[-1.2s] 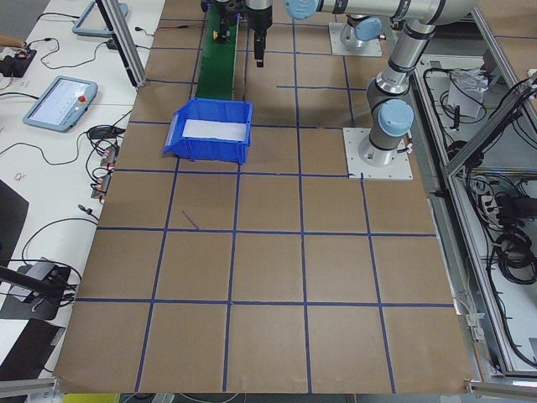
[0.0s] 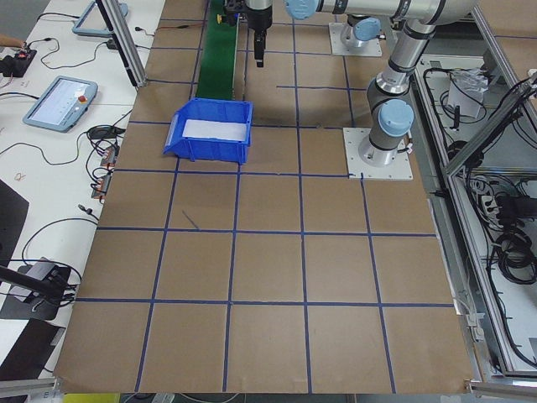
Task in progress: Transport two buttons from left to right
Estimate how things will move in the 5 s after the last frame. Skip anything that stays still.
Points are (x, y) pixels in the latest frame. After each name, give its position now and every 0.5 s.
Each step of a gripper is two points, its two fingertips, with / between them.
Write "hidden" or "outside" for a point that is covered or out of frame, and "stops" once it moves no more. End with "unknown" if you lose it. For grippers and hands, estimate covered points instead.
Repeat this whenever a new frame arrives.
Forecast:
robot's right gripper: (229, 22)/(229, 17) outside outside outside outside outside outside outside outside outside outside

